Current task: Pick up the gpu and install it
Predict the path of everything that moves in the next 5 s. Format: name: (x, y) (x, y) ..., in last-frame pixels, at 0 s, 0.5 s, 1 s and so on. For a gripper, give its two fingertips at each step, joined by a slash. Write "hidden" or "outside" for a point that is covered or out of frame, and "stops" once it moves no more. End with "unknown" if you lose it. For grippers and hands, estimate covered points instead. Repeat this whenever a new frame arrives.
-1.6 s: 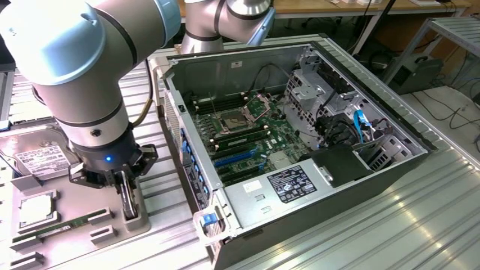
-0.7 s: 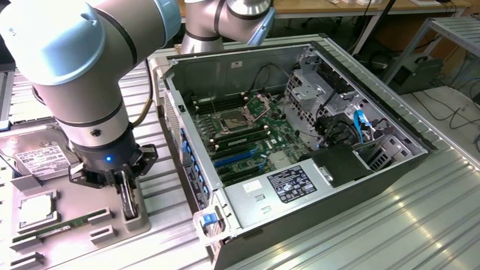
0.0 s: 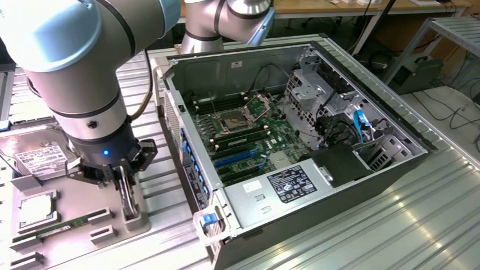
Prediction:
graphics card: (126, 191) (125, 187) (123, 183) (121, 178) (119, 173) (117, 168) (115, 163) (110, 152) (106, 140) (102, 129) (97, 117)
gripper: (132, 182)/(122, 185) (131, 179)/(120, 183) (130, 176)/(119, 179) (129, 173)/(118, 177) (127, 168)/(115, 171) (125, 164)/(113, 167) (123, 158)/(111, 161) (120, 150)/(107, 153) (117, 141)/(103, 144) (113, 130)/(99, 133) (108, 117)/(93, 121)

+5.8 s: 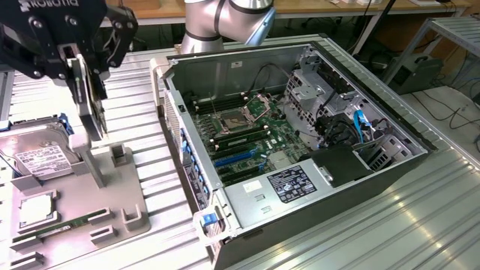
graphics card: (89, 97) (83, 84) (90, 86) (102, 89) (126, 86) (150, 83) (177, 80) (197, 78) (215, 77) (229, 76) (242, 75)
gripper: (101, 96)/(84, 100) (96, 82)/(78, 85) (97, 85)/(79, 88) (114, 88)/(97, 91) (138, 86)/(122, 89) (159, 84)/(144, 87) (178, 82)/(164, 84) (197, 79)/(184, 82) (215, 77)/(202, 79) (229, 75)/(217, 78) (241, 74)/(230, 76)

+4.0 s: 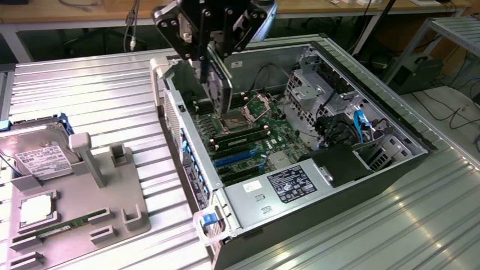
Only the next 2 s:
graphics card: (215, 77) (229, 76) (242, 75) (256, 74) (267, 73)
gripper: (215, 77)/(202, 79) (229, 75)/(217, 78) (241, 74)/(230, 76) (253, 73)/(242, 75) (265, 72)/(255, 74)

